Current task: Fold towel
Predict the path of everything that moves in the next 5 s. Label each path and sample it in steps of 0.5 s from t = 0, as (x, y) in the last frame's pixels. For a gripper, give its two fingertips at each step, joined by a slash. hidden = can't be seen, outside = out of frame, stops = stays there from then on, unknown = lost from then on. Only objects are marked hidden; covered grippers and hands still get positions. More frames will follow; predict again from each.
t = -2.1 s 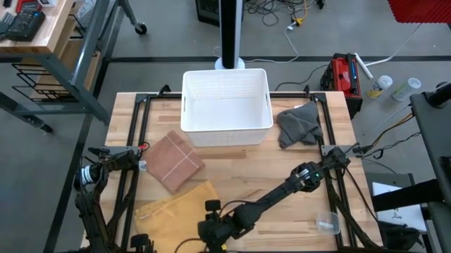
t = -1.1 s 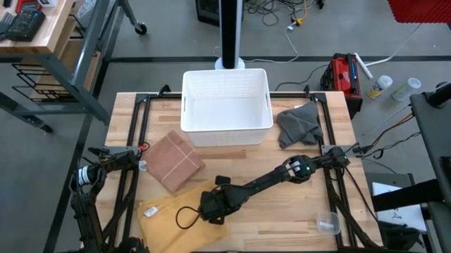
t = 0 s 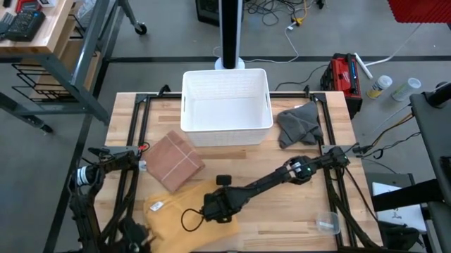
yellow towel: (189, 219) (197, 218) (204, 216) (204, 216) (205, 216) (204, 216) (198, 215) (193, 213) (192, 212) stops
left gripper: (150, 229)/(156, 238) (158, 215)/(163, 222) (164, 203)/(169, 210) (165, 205)/(169, 213) (168, 209)/(175, 219) (167, 211)/(172, 214) (161, 202)/(162, 204) (156, 197)/(158, 199) (153, 198)/(155, 200) (150, 200)/(151, 202) (147, 202)/(149, 205)
right gripper: (215, 193)/(218, 195) (215, 201)/(217, 204) (214, 208)/(216, 212) (214, 208)/(216, 212) (214, 208)/(216, 212) (213, 208)/(215, 212) (210, 210)/(212, 214) (205, 217)/(207, 221) (207, 217)/(209, 221) (208, 217)/(211, 221) (210, 214)/(212, 218)

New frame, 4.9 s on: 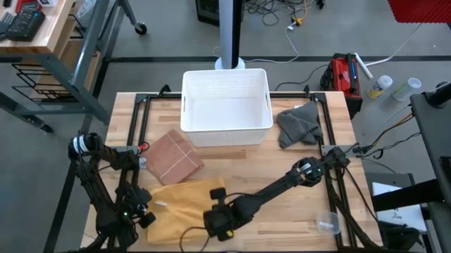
yellow towel: (189, 212) (190, 212) (190, 212) (191, 214) (195, 214) (196, 214) (198, 214) (200, 214) (204, 213) (207, 212) (208, 212)
left gripper: (147, 201)/(149, 203) (148, 206)/(151, 212) (148, 211)/(153, 221) (161, 232)/(166, 243) (163, 234)/(165, 238) (169, 222)/(170, 224) (169, 225)/(171, 227) (174, 226)/(176, 228) (175, 219)/(176, 221) (190, 210)/(191, 213) (202, 206)/(204, 209)
right gripper: (209, 217)/(212, 221) (211, 203)/(214, 206) (212, 189)/(215, 191) (214, 190)/(217, 193) (216, 193)/(218, 195) (216, 208)/(219, 211) (220, 216)/(223, 219) (214, 209)/(217, 212) (219, 194)/(222, 197) (229, 189)/(232, 192) (243, 192)/(245, 196)

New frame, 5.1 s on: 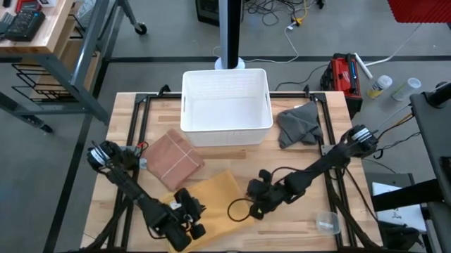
yellow towel: (208, 212) (208, 212) (208, 212) (210, 212) (216, 199) (206, 209) (202, 208) (205, 207) (201, 207) (197, 207) (197, 210)
left gripper: (204, 205)/(206, 208) (201, 204)/(204, 207) (199, 203)/(202, 207) (199, 203)/(202, 207) (189, 210)/(192, 214) (189, 210)/(192, 214) (179, 212)/(182, 216) stops
right gripper: (246, 193)/(248, 197) (243, 194)/(245, 198) (238, 197)/(240, 200) (229, 197)/(231, 200) (235, 186)/(237, 190) (221, 197)/(223, 201) (219, 194)/(221, 197) (218, 193)/(220, 197) (208, 205)/(210, 208) (197, 216)/(199, 219) (197, 222)/(199, 226)

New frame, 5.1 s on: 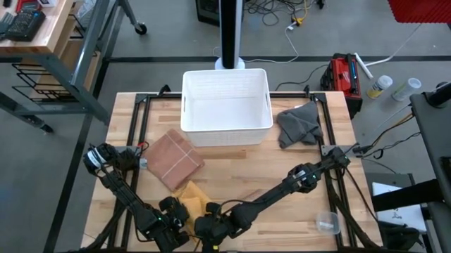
left gripper: (180, 210)/(183, 214) (180, 211)/(183, 214) (181, 212)/(184, 216) (180, 212)/(183, 215) (175, 214)/(178, 217) (169, 216)/(172, 219) (167, 215)/(170, 218) (168, 214)/(171, 218) (171, 216)/(173, 219) (178, 218)/(180, 223) (182, 218)/(183, 222)
right gripper: (197, 223)/(199, 227) (200, 205)/(202, 208) (203, 205)/(205, 208) (197, 216)/(199, 220) (197, 231)/(199, 235) (198, 225)/(200, 229) (204, 230)/(206, 234) (210, 241)/(212, 244) (209, 243)/(211, 247) (202, 234)/(204, 238) (210, 222)/(212, 226)

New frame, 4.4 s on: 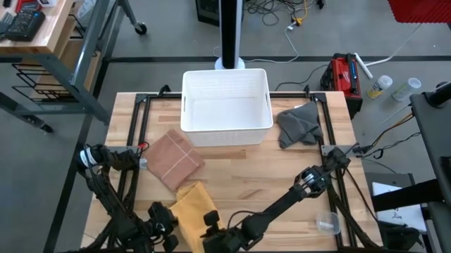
yellow towel: (198, 217) (201, 214) (204, 210) (206, 209) (207, 209) (209, 209) (214, 206) (217, 204) (219, 199) (219, 197) (216, 196)
left gripper: (177, 218)/(179, 223) (181, 218)/(182, 222) (185, 218)/(185, 222) (189, 216)/(189, 219) (194, 211)/(194, 214) (199, 207)/(198, 209) (211, 191)/(212, 193) (228, 181)/(228, 184) (235, 166)/(235, 169) (233, 164)/(233, 167) (226, 162)/(226, 165)
right gripper: (201, 236)/(203, 240) (209, 225)/(211, 228) (217, 213)/(218, 216) (223, 209)/(224, 212) (228, 211)/(229, 214) (232, 212)/(234, 215) (242, 209)/(244, 212) (249, 203)/(250, 206) (254, 196)/(255, 199) (252, 178)/(254, 181) (247, 178)/(248, 180)

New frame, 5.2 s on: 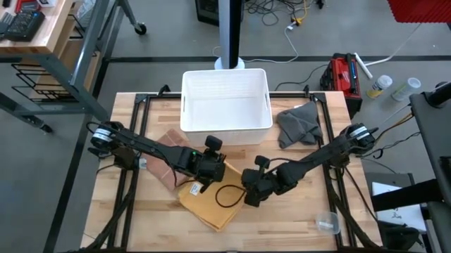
yellow towel: (214, 196) (211, 198) (209, 201) (208, 204) (209, 207) (211, 210) (210, 210) (209, 211) (209, 212) (210, 210) (210, 208)
left gripper: (223, 162)/(223, 164) (210, 169)/(211, 172) (199, 177)/(200, 179) (195, 181)/(196, 184) (193, 187)/(194, 191) (190, 193)/(192, 197) (192, 197)/(194, 202) (193, 201)/(197, 207) (199, 228)/(201, 233) (197, 221)/(199, 225) (197, 222)/(198, 226)
right gripper: (243, 179)/(245, 182) (229, 192)/(231, 195) (216, 205)/(218, 208) (206, 216)/(208, 219) (203, 221)/(204, 224) (199, 226)/(201, 228) (202, 226)/(204, 229) (205, 227)/(207, 231) (214, 227)/(216, 231) (221, 223)/(223, 226) (220, 224)/(222, 227)

